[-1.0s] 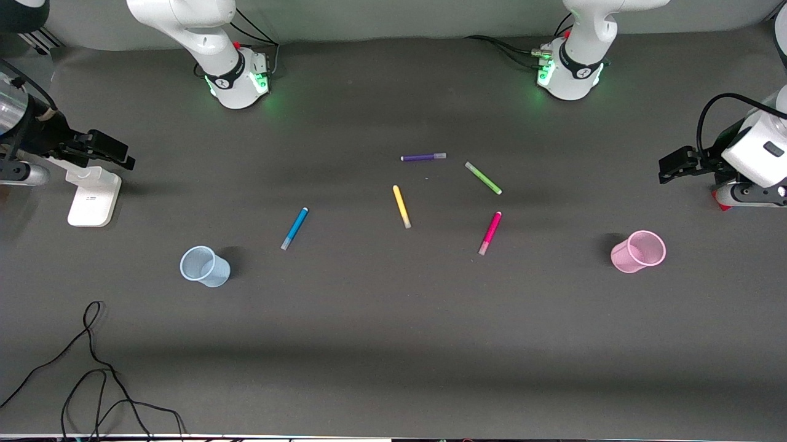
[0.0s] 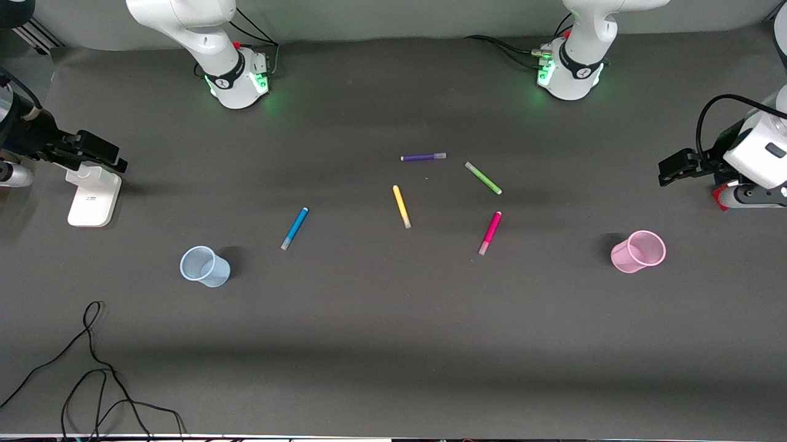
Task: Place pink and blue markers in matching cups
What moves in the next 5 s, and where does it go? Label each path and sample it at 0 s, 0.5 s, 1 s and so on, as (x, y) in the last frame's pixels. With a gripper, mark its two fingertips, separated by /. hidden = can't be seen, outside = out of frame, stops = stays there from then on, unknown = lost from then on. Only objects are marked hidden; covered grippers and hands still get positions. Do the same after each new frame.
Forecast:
blue marker: (295, 228) (295, 228) (295, 228) (295, 228) (295, 228) (295, 228) (294, 229) (293, 230) (293, 231) (262, 233) (222, 238)
pink marker: (491, 232) (491, 232) (491, 232) (491, 232) (491, 232) (491, 232) (491, 232) (490, 234) (489, 236) (519, 246) (587, 246)
robot's left gripper: (662, 182)/(713, 181) (629, 176)/(680, 180) (550, 150)/(596, 167) (512, 154)/(552, 173) (494, 182)/(528, 199) (483, 201)/(512, 217) (482, 206)/(509, 221) (485, 209)/(506, 220) (492, 214)/(497, 217) (502, 226)/(508, 228) (592, 220)/(600, 221)
robot's right gripper: (82, 166)/(124, 168) (139, 173)/(179, 181) (218, 178)/(252, 202) (272, 202)/(300, 227) (281, 207)/(303, 231) (286, 207)/(307, 228) (298, 214)/(315, 230) (300, 215)/(315, 229) (303, 218)/(310, 225) (280, 224)/(285, 230) (211, 217)/(217, 224)

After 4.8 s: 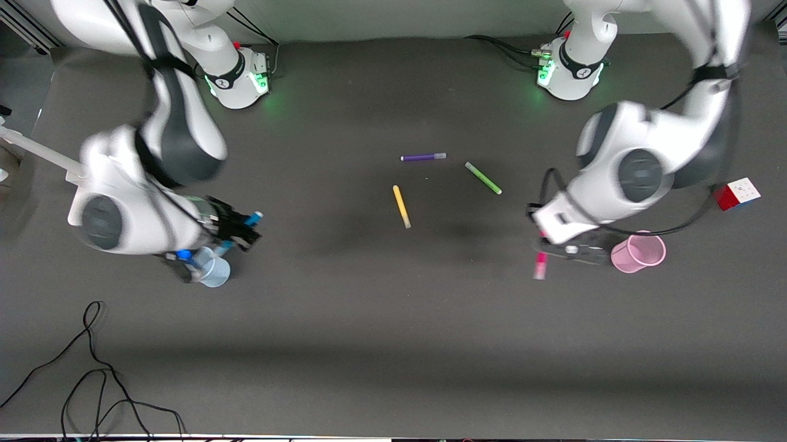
blue marker: (237, 235) (207, 241) (187, 248) (203, 250) (201, 247) (205, 260) stops
pink marker: (542, 253) (634, 238) (700, 225) (687, 218) (669, 220) (653, 228) (648, 236) (645, 242) stops
robot's left gripper: (539, 224)/(546, 226) (648, 214)/(656, 214) (690, 195)/(698, 195) (686, 187)/(694, 187) (673, 192)/(680, 192) (655, 195)/(662, 196) (659, 202)/(666, 203) (655, 212)/(663, 212) (650, 222)/(679, 224) (674, 232)/(717, 229) (695, 220)/(744, 217)
robot's right gripper: (250, 221)/(256, 227) (182, 227)/(188, 234) (198, 241)/(203, 247) (207, 242)/(212, 247) (205, 235)/(210, 241) (203, 233)/(212, 243) (191, 228)/(212, 252) (124, 218)/(154, 237) (93, 206)/(126, 221) (88, 183)/(126, 190) (90, 179)/(128, 182)

